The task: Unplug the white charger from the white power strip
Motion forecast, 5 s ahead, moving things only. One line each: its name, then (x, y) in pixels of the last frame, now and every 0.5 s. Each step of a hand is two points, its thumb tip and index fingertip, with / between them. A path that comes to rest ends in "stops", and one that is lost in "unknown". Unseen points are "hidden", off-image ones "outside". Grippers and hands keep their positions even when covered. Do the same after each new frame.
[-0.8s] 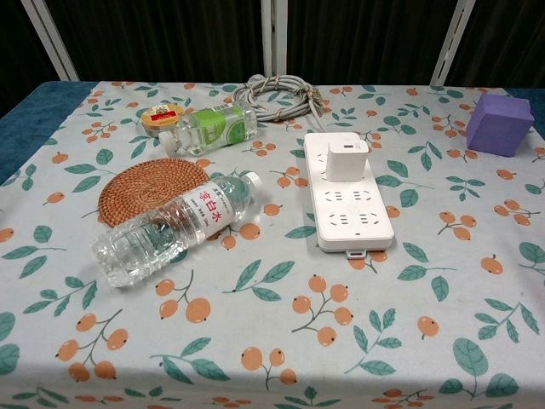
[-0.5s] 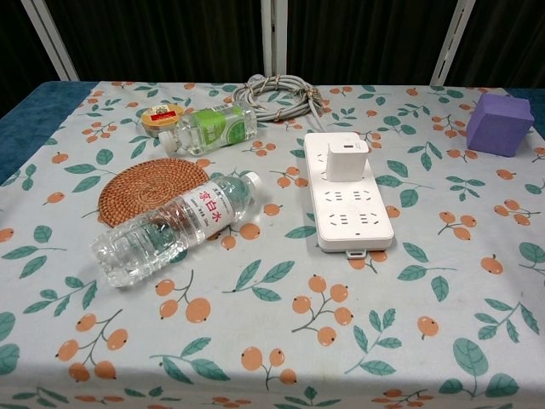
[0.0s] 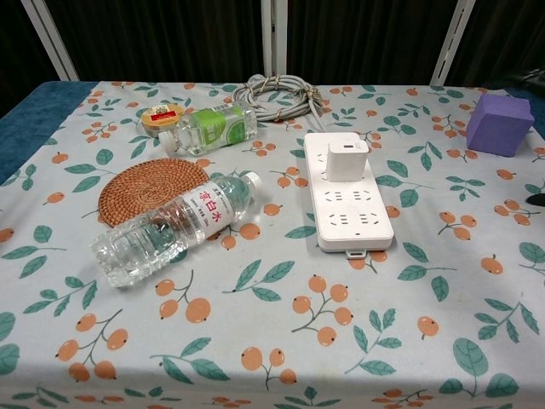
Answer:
white charger: (347, 161) (344, 161) (334, 161) (317, 160) stops
white power strip: (347, 192) (345, 192) (333, 192) (310, 192) stops
left robot hand: outside outside outside outside outside (224, 248)/(291, 203) (273, 270)/(336, 231) (277, 273)/(336, 232) (278, 270)/(336, 228) (278, 266)/(335, 224) (278, 263)/(333, 221)
right robot hand: (527, 200)/(485, 84) (442, 214)/(401, 109) (373, 223)/(331, 125) (361, 204)/(319, 97) (397, 143)/(343, 45) (390, 132)/(319, 62) (365, 158)/(290, 107) (358, 178)/(284, 132) (343, 173)/(291, 148) (333, 171)/(294, 157) (332, 172)/(294, 157)

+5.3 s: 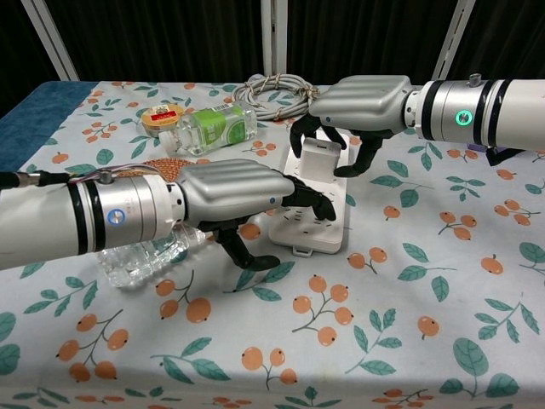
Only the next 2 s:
white charger: (319, 159) (326, 159) (329, 157) (319, 142) (366, 135)
left robot hand: (278, 261)/(333, 219) (281, 257)/(334, 213) (281, 256)/(333, 212) (278, 256)/(332, 212) (267, 227)/(322, 177)
right robot hand: (336, 172)/(298, 156) (342, 171)/(305, 153) (345, 169)/(309, 149) (333, 153)/(298, 131) (379, 145)/(345, 122)

